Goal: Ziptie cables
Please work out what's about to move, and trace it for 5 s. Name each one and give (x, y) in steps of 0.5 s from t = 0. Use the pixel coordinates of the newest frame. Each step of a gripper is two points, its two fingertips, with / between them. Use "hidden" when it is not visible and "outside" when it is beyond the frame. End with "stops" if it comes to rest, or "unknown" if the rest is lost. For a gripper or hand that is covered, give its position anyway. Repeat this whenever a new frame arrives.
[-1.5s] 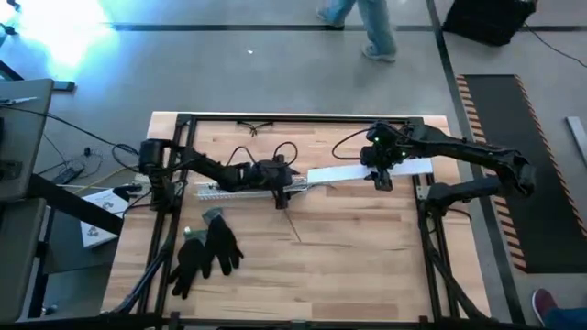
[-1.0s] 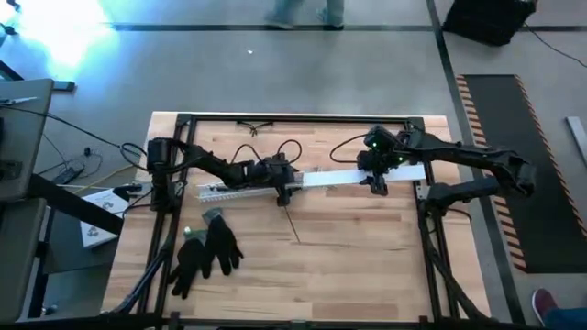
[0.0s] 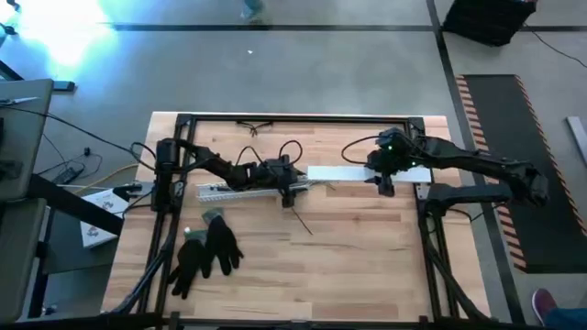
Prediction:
white duct cover strip: (369, 173) (365, 181) (360, 188) (360, 194) (360, 198) (359, 199) (359, 200) (360, 199) stops
slotted cable duct with wires: (253, 188) (250, 192) (248, 195) (248, 197) (248, 198) (247, 198) (247, 199) (245, 198) stops
thin black zip tie: (298, 215) (293, 223) (289, 230) (290, 232) (291, 233) (291, 234) (289, 233) stops
left gripper: (298, 176)/(298, 191) (297, 182)/(297, 196) (295, 189)/(295, 202) (296, 191)/(296, 203) (297, 192)/(297, 204) (297, 192)/(297, 204) (296, 191)/(296, 204) (292, 188)/(293, 204) stops
right gripper: (367, 166)/(367, 182) (363, 173)/(363, 188) (359, 181)/(360, 195) (356, 186)/(356, 198) (353, 189)/(353, 202) (350, 190)/(351, 207) (348, 191)/(349, 208) (350, 190)/(349, 206) stops

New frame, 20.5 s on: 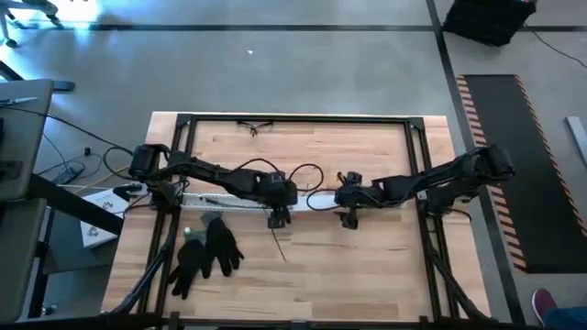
thin black zip tie: (275, 237) (277, 240) (278, 239) (272, 237) (268, 234) (265, 232) (263, 233) (263, 233) (263, 233) (268, 233) (261, 232)

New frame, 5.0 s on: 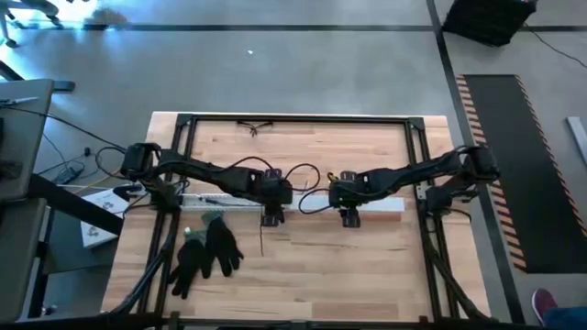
white duct cover strip: (349, 203) (352, 201) (355, 199) (356, 197) (356, 197) (355, 197) (355, 200) (354, 202) (354, 206) (357, 211) (356, 214)
thin black zip tie: (261, 232) (254, 225) (246, 219) stops
left gripper: (279, 195)/(279, 210) (283, 197)/(283, 214) (286, 198)/(287, 218) (289, 199)/(290, 218) (292, 198)/(292, 214) (293, 198)/(293, 211) (290, 196)/(292, 209) (288, 195)/(291, 207) (283, 193)/(286, 206) (278, 192)/(278, 207) (277, 192)/(277, 209)

